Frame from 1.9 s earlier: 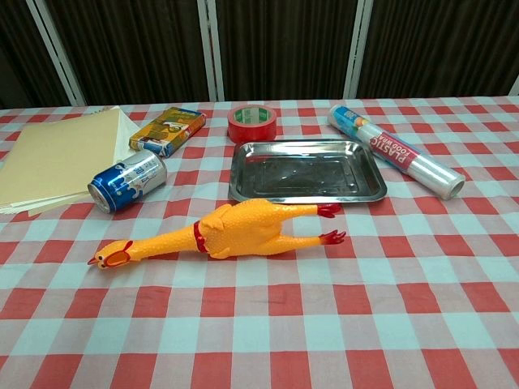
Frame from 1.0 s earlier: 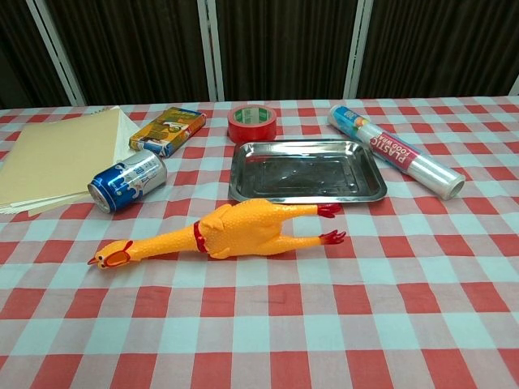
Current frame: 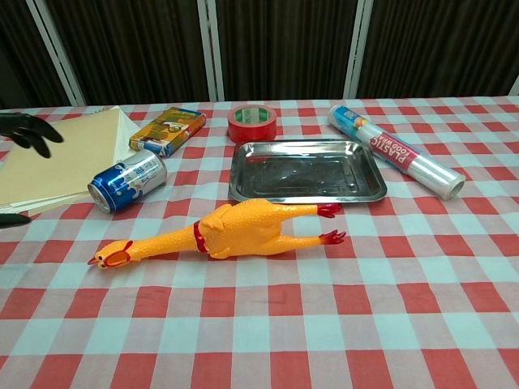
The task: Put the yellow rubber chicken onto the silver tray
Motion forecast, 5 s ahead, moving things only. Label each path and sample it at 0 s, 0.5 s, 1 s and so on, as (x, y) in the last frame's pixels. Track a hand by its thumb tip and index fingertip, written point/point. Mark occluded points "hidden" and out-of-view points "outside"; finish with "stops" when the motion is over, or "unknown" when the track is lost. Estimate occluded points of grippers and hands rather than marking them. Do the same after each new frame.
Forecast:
yellow rubber chicken: (225, 233) (225, 233) (225, 233) (225, 233) (225, 233) (229, 225) (233, 187) (267, 152) (316, 129) (359, 124) (387, 142)
left robot hand: (30, 220)/(62, 140) (157, 254)/(184, 189) (181, 259)/(195, 209) (191, 253)/(198, 213) (200, 252)/(201, 218) (209, 243)/(205, 216) (211, 202)/(207, 174) (237, 163)/(240, 129) (278, 135)/(289, 94) (321, 128)/(332, 87) (350, 145)/(361, 107)
right robot hand: outside outside outside outside outside outside outside outside outside (512, 177)/(452, 98) (480, 189)/(426, 111)

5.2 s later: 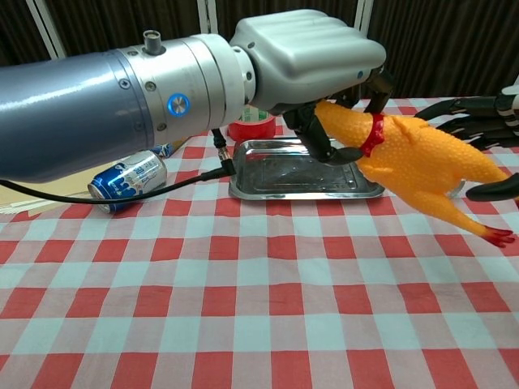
yellow rubber chicken: (398, 149) (408, 153) (408, 157) (405, 155) (398, 143) (407, 147) (412, 151) (411, 149) (404, 141) (413, 148) (417, 150)
left robot hand: (362, 152)/(372, 115) (373, 156)/(380, 118) (373, 161)/(379, 123) (370, 160)/(376, 121) (365, 149)/(370, 113) (375, 153)/(377, 117) (379, 158)/(381, 121) (378, 155)/(380, 118) (371, 147)/(374, 111) (380, 155)/(381, 119) (381, 159)/(383, 122)
right robot hand: (467, 194)/(415, 117) (456, 195)/(423, 121) (450, 191)/(435, 127) (448, 187)/(433, 127) (461, 190)/(427, 121) (459, 188)/(435, 123) (453, 178)/(438, 122) (454, 177)/(440, 122) (466, 190)/(431, 118) (461, 185)/(441, 122) (459, 176)/(441, 119)

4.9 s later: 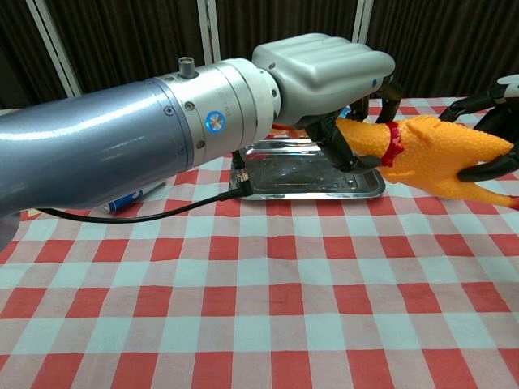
yellow rubber chicken: (417, 151) (419, 148) (408, 137) (363, 119) (290, 123) (293, 138) (315, 144) (319, 153) (316, 164) stops
left robot hand: (380, 160)/(382, 123) (384, 155)/(385, 118) (374, 143)/(375, 106) (336, 128)/(335, 92) (269, 131)/(266, 105) (275, 147)/(270, 124) (296, 154)/(290, 131) (300, 159)/(293, 124) (282, 147)/(271, 79) (184, 117)/(175, 55) (11, 128)/(0, 77)
right robot hand: (458, 175)/(440, 119) (463, 177)/(446, 119) (477, 176)/(437, 101) (505, 155)/(467, 82) outside outside outside outside outside outside outside

